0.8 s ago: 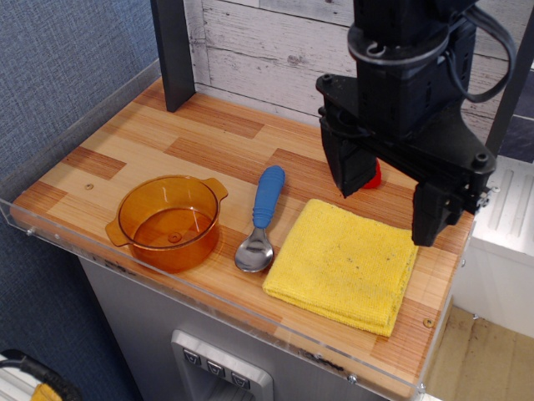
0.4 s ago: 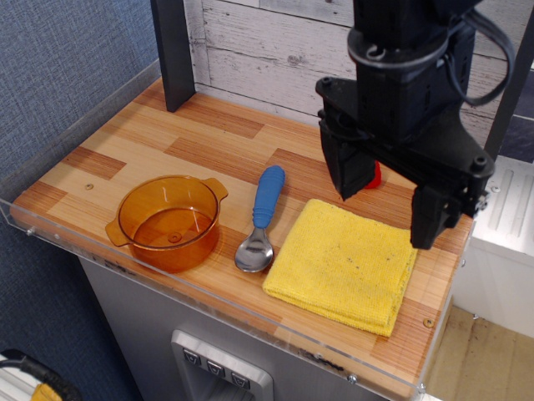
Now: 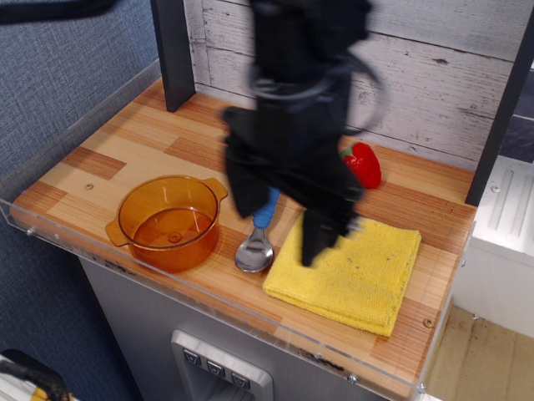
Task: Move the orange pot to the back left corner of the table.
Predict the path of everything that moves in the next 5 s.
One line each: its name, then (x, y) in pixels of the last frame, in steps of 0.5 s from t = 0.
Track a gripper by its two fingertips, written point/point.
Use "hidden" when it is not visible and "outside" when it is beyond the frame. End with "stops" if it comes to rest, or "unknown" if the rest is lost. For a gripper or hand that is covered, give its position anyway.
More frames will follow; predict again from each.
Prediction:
transparent orange pot: (169, 223) (169, 223) (169, 223) (169, 223) (155, 218) (132, 206) (134, 164) (152, 135) (178, 121) (187, 116) (187, 118)
black robot gripper: (245, 216)/(307, 264) (222, 229)/(271, 269) (198, 241)/(236, 274) (174, 253)/(200, 279) (164, 244)/(179, 261) (149, 227)/(157, 236) (146, 186)/(153, 194) (161, 156)/(167, 162) (183, 141)/(189, 147) (191, 136)/(197, 141) (179, 119)/(196, 134)

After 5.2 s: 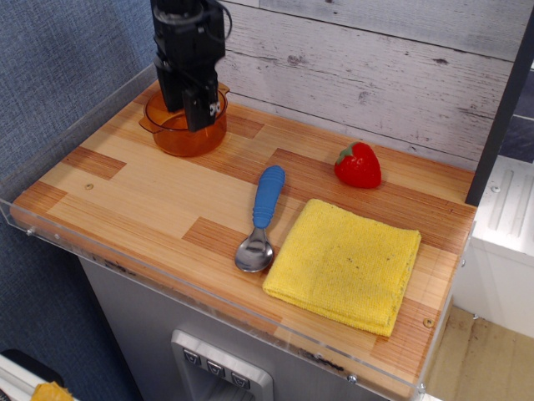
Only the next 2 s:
black robot gripper: (173, 110)/(195, 130) (150, 113)/(185, 140) (123, 140)/(168, 170) (96, 166)/(151, 199) (80, 182)/(140, 217)

